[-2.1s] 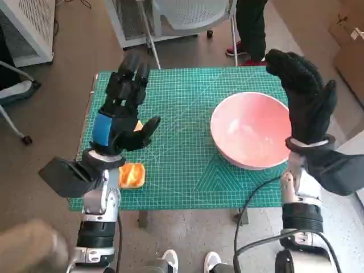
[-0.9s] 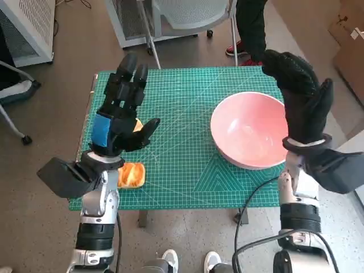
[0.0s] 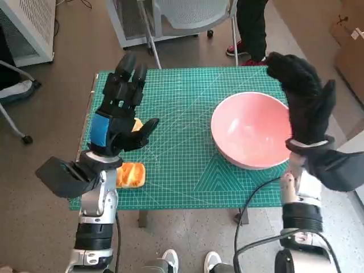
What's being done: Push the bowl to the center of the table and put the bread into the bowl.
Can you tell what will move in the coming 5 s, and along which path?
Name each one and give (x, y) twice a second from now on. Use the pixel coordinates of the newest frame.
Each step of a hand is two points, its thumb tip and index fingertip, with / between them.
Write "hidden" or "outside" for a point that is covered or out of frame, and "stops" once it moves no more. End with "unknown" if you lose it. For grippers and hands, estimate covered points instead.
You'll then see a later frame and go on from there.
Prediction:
pink bowl: (254, 130) (254, 130) (253, 131) (246, 133) (232, 134) (214, 135) (203, 137) stops
left robot hand: (156, 120)/(143, 64) (155, 120)/(140, 66) (153, 120)/(136, 67) (151, 120)/(134, 68) (149, 122)/(131, 70) (146, 123)/(127, 72) (143, 123)/(123, 72) (142, 124)/(120, 72) (137, 133)/(115, 76) (131, 147)/(109, 81) (130, 151)/(121, 111)
right robot hand: (332, 81)/(270, 56) (349, 86)/(301, 68) (356, 91)/(320, 81) (322, 97)/(291, 95) (296, 97)/(267, 98) (275, 92)/(249, 94) (261, 87)/(235, 91) (271, 77)/(241, 80) (304, 71)/(260, 62) (342, 72)/(282, 42) (341, 73)/(280, 43)

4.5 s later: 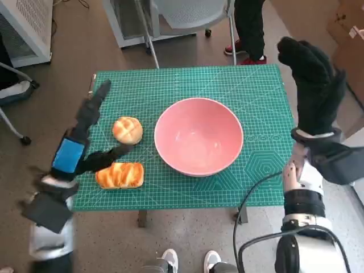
long bread roll: (120, 175) (120, 175) (120, 175) (120, 175) (121, 173) (120, 178) (122, 156) (140, 131) (171, 123) (188, 124) (193, 130)
left robot hand: (131, 147)/(109, 81) (130, 151)/(121, 111) (129, 155)/(134, 140) (124, 167)/(136, 152) (124, 176)/(136, 152) (116, 189)/(134, 166) (110, 168)/(141, 151) (127, 146)/(162, 126) (159, 134)/(191, 119) (171, 128)/(202, 109) (168, 126)/(201, 94)
right robot hand: (342, 72)/(282, 42) (341, 73)/(280, 43) (340, 74)/(278, 45) (341, 75)/(278, 45) (343, 75)/(279, 45) (348, 77)/(282, 46) (347, 77)/(281, 46) (345, 80)/(279, 49) (344, 84)/(278, 55) (346, 87)/(279, 57) (348, 88)/(283, 58)

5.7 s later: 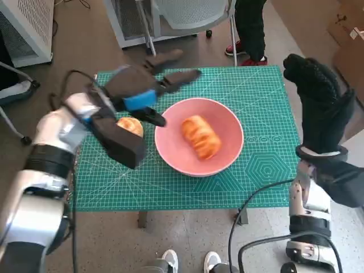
long bread roll: (201, 137) (198, 140) (195, 143) (201, 139) (195, 143) (197, 141) stops
round bread bun: (129, 130) (129, 130) (129, 130) (129, 130) (129, 130) (128, 130) (131, 117) (154, 103) (200, 98) (205, 118) (212, 128)
left robot hand: (164, 123)/(200, 73) (142, 129)/(169, 79) (119, 135)/(138, 86) (131, 143)/(148, 96) (132, 143)/(154, 108) (131, 142)/(146, 118) (133, 131)/(149, 109) (152, 120)/(173, 98) (196, 119)/(223, 98) (201, 135)/(226, 115) (197, 131)/(224, 99)
right robot hand: (351, 90)/(287, 59) (346, 87)/(282, 58) (341, 84)/(276, 57) (343, 81)/(276, 56) (350, 81)/(283, 55) (359, 81)/(290, 52) (362, 83)/(292, 51) (362, 84)/(291, 51) (358, 84)/(287, 52) (361, 85)/(289, 54) (358, 87)/(287, 55)

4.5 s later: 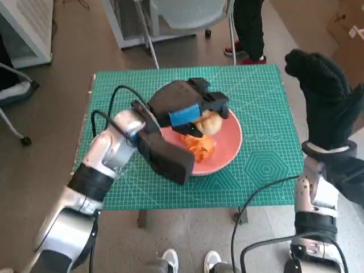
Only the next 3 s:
round bread bun: (205, 118) (212, 128) (214, 134) (211, 134) stops
left robot hand: (201, 135)/(226, 115) (197, 131)/(224, 99) (192, 130)/(217, 87) (179, 122)/(187, 67) (162, 110)/(150, 42) (152, 113)/(140, 46) (146, 115)/(134, 48)
right robot hand: (361, 85)/(289, 54) (358, 87)/(287, 55) (352, 88)/(283, 57) (342, 82)/(275, 53) (337, 72)/(269, 44) (331, 64)/(261, 40) (328, 60)/(256, 37)

